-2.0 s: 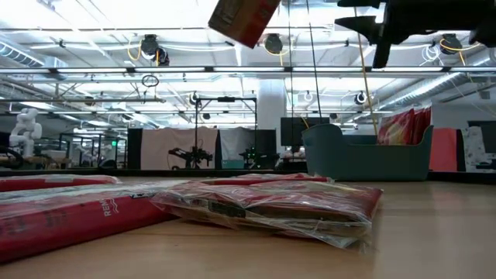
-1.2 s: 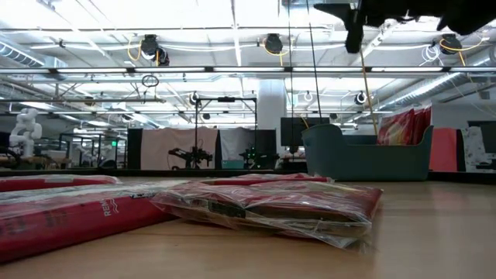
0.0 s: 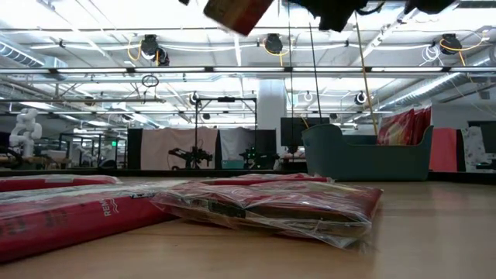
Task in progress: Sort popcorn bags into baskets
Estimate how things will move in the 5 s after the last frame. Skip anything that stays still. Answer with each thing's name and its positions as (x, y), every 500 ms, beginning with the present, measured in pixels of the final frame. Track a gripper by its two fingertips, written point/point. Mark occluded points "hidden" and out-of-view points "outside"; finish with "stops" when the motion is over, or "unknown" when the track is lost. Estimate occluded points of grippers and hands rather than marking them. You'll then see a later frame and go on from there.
red popcorn bag: (245, 2) (252, 22) (256, 32) (256, 31) (264, 23) (283, 0) (271, 0) hidden hidden hidden hidden
robot's left gripper: outside (251, 20)/(250, 23) (253, 28)/(253, 31) (253, 27)/(253, 30) (235, 4)/(242, 8) outside (177, 2)/outside (207, 13)/outside outside outside outside
robot's right gripper: outside outside/(274, 17) (275, 19)/(274, 29) (274, 28)/(274, 29) (280, 20)/(280, 21) outside outside outside outside outside outside

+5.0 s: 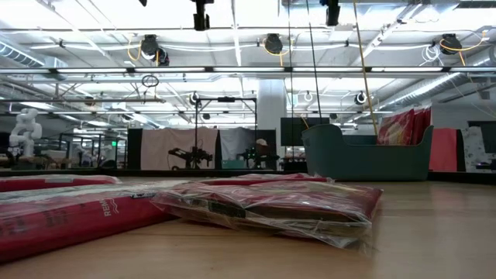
red popcorn bag: hidden hidden hidden hidden hidden hidden (342, 32) (353, 55) (366, 79) (383, 106) (385, 118)
robot's left gripper: outside outside outside outside (233, 11)/outside (224, 29)/(229, 6) stops
robot's right gripper: outside outside outside outside outside outside (341, 27)/(341, 28) (346, 52)/(347, 52) (363, 74)/(364, 74) (379, 95)/(381, 95) (382, 108)/(383, 108)

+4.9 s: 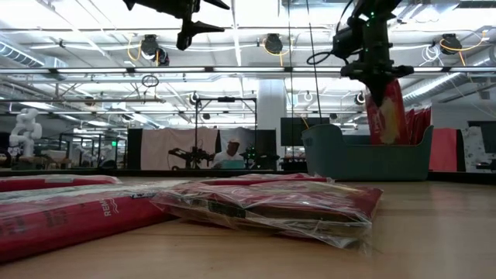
red popcorn bag: (387, 117) (377, 124) (374, 132) (378, 137) (379, 139) (382, 140) (385, 142) (388, 143) (391, 144) stops
robot's left gripper: (224, 30)/(229, 10) (224, 30)/(229, 10) (224, 30)/(229, 10) (224, 30)/(229, 10) (224, 30)/(229, 10) (224, 30)/(229, 10) (224, 30)/(229, 10) (224, 30)/(229, 10) (211, 52)/(218, 33) (188, 69)/(196, 53) (179, 90)/(187, 73)
robot's right gripper: (382, 106)/(383, 106) (374, 110)/(374, 110) (374, 118)/(375, 118) (374, 120)/(374, 120) (376, 123)/(377, 122) (379, 126)/(381, 125) (379, 125)/(386, 123) (364, 111)/(378, 108) (330, 74)/(343, 76) (300, 52)/(312, 60) (293, 33)/(305, 46)

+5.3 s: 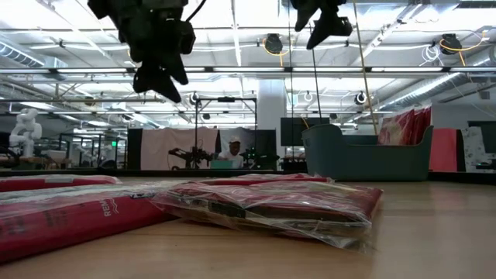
red popcorn bag: (263, 184) (263, 184) (263, 184) (265, 184) (277, 184) (289, 174) (300, 154) (308, 144) (309, 140) (310, 133) (308, 106)
robot's left gripper: (180, 101)/(185, 84) (193, 95)/(188, 83) (198, 148)/(203, 140) (186, 179)/(191, 184) (197, 198)/(200, 199) (222, 166)/(222, 166) (239, 119)/(239, 118) (250, 107)/(250, 107) (259, 98)/(259, 98) (270, 83)/(270, 82) (284, 54)/(295, 17)
robot's right gripper: (298, 34)/(309, 50) (306, 25)/(314, 45) (343, 0)/(346, 20) outside outside outside outside/(333, 10) (342, 78)/(327, 99) (309, 124)/(301, 121) (307, 129)/(305, 128) (316, 90)/(315, 90)

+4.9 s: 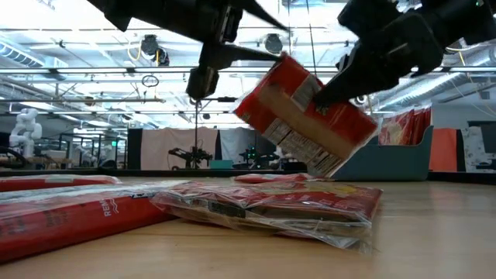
red popcorn bag: (305, 116) (326, 58) (344, 14) hidden hidden hidden hidden hidden hidden hidden (232, 28)
robot's left gripper: (282, 57)/(290, 32) (271, 14)/outside (261, 29)/outside (261, 30)/outside outside outside outside outside outside (219, 25)/(220, 25) (203, 36)/(203, 37)
robot's right gripper: (313, 99)/(313, 100) (334, 31)/(333, 32) outside outside outside outside outside outside outside outside (295, 4)/(290, 19)

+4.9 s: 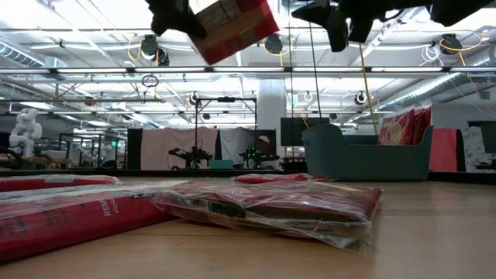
red popcorn bag: (232, 27) (235, 31) (238, 36) (240, 42) (240, 46) (243, 40) (277, 22) (316, 13) (332, 35) (349, 56) (363, 74)
robot's left gripper: (206, 34)/(206, 35) (205, 42)/(204, 43) (209, 45)/(209, 47) (210, 47)/(210, 50) (210, 49)/(210, 51) (205, 45)/(210, 52) (184, 49)/(194, 44) (191, 60)/(197, 54) (191, 68)/(197, 64) (189, 70)/(195, 65) (189, 72)/(195, 67)
robot's right gripper: outside/(292, 15) (275, 22)/(270, 35) (264, 35)/(260, 48) (261, 46)/(259, 53) (261, 53)/(261, 55) (263, 47)/(263, 49) (303, 12)/(303, 13) outside (334, 20)/(335, 21) (340, 49)/(341, 50) (364, 71)/(365, 72)

